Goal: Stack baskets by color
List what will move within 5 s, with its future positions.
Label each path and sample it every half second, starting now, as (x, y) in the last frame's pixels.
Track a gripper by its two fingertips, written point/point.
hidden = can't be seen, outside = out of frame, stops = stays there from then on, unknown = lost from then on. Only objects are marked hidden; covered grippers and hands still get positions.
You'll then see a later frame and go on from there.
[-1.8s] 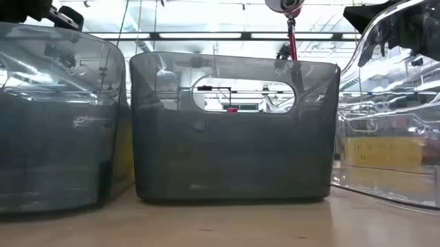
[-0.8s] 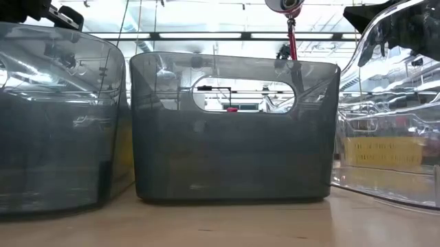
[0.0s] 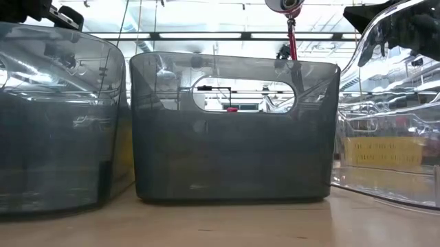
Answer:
robot's right gripper: (342, 13)/(341, 14) (335, 21)/(335, 22) (335, 17)/(334, 19) (317, 28)/(317, 29) (295, 39)/(295, 41) (295, 52)/(294, 55) (247, 57)/(250, 64) (208, 75)/(210, 81) (199, 93)/(200, 97) (198, 97)/(199, 100) (195, 111)/(196, 113)

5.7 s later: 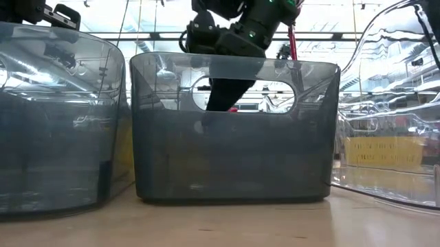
smoky gray basket: (234, 128) (231, 129) (226, 103) (223, 79) (227, 77) (236, 92) (243, 106) (247, 116) (251, 126) stops
robot's right gripper: (207, 124)/(207, 125) (214, 133)/(214, 133) (216, 113)/(216, 113) (214, 59)/(214, 59) (222, 67)/(222, 67) (233, 73)/(233, 73) (239, 88)/(239, 88) (234, 97)/(233, 98) (231, 95)/(230, 96) (226, 80)/(226, 82) (235, 99)/(233, 98)

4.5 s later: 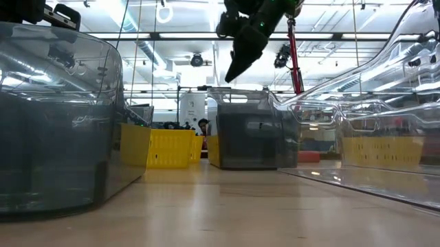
smoky gray basket: (252, 128) (252, 128) (250, 125) (243, 113) (243, 118) (242, 123) (240, 130) stops
smoky gray basket: (252, 141) (252, 141) (250, 141) (242, 141) stops
robot's left gripper: outside outside outside outside outside outside outside outside outside outside (73, 2)/outside
robot's right gripper: (226, 80)/(226, 82) (235, 99)/(233, 98) (233, 102)/(233, 102) (233, 96)/(233, 96) (233, 104)/(233, 104) (232, 105)/(232, 106) (206, 76)/(208, 81) (180, 32)/(181, 42) (166, 7)/(168, 23) (179, 19)/(184, 34) (184, 10)/(191, 25)

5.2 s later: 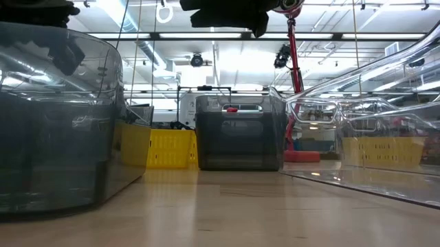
smoky gray basket: (240, 131) (240, 131) (240, 131) (240, 131) (240, 131) (240, 131) (240, 131) (240, 131) (238, 131) (232, 131) (226, 131)
smoky gray basket: (63, 121) (63, 121) (63, 121) (63, 121) (63, 119) (63, 115) (146, 38) (207, 49) (237, 71) (232, 89) (226, 107)
smoky gray basket: (240, 141) (240, 141) (240, 141) (240, 141) (240, 141) (240, 141) (240, 141) (240, 141) (238, 141) (232, 141) (226, 141)
yellow slotted basket: (157, 148) (157, 148) (157, 148) (157, 148) (157, 148) (157, 148) (157, 148) (157, 148) (155, 148) (151, 148) (147, 148)
robot's left gripper: (73, 8)/(72, 6) (45, 16)/(44, 15) (61, 62)/(55, 57) (97, 100)/(84, 94) (89, 144)/(77, 143) (92, 116)/(92, 116) (165, 64)/(165, 64) (211, 55)/(211, 55) (227, 82)/(227, 82) (222, 92)/(222, 92) (223, 104)/(221, 104)
robot's right gripper: (186, 9)/(193, 24) (186, 12)/(193, 26) (185, 16)/(192, 28) (187, 19)/(194, 31) (202, 22)/(208, 32) (223, 28)/(228, 37) (267, 38)/(269, 44) (302, 29)/(301, 37) (315, 30)/(314, 36) (321, 32)/(319, 38) (320, 33)/(319, 39)

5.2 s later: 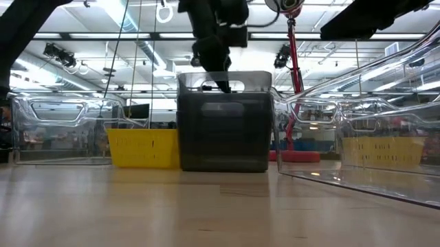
yellow slotted basket: (146, 148) (146, 148) (146, 148) (146, 148) (146, 148) (146, 148) (146, 148) (146, 137) (152, 118) (165, 112) (178, 118)
robot's left gripper: (228, 92)/(226, 91) (207, 81)/(202, 78) (169, 88)/(164, 86) (149, 97)/(139, 96) (150, 118)/(139, 119) (146, 125)/(138, 126) (144, 142)/(137, 144) (138, 137)/(137, 138) (144, 102)/(144, 102) (166, 104)/(166, 104) (175, 110)/(175, 111)
robot's right gripper: (321, 33)/(319, 39) (318, 38)/(317, 42) (309, 33)/(308, 38) (305, 35)/(305, 39) (305, 33)/(304, 38) (301, 41)/(300, 46) stops

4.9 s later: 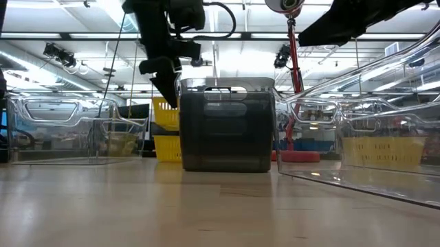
yellow slotted basket: (177, 114) (177, 131) (175, 145) stops
clear plastic bin: (75, 131) (75, 131) (75, 131) (75, 131) (75, 131) (75, 131) (75, 131) (75, 131) (73, 131) (76, 118) (85, 98)
robot's left gripper: (175, 107)/(175, 107) (173, 125)/(173, 125) (175, 100)/(173, 101) (114, 81)/(106, 77) (72, 87)/(54, 86) (80, 87)/(67, 82) (82, 103)/(62, 105) (74, 125)/(56, 131) (60, 145)/(48, 149) (59, 125)/(58, 125) (82, 83)/(82, 83)

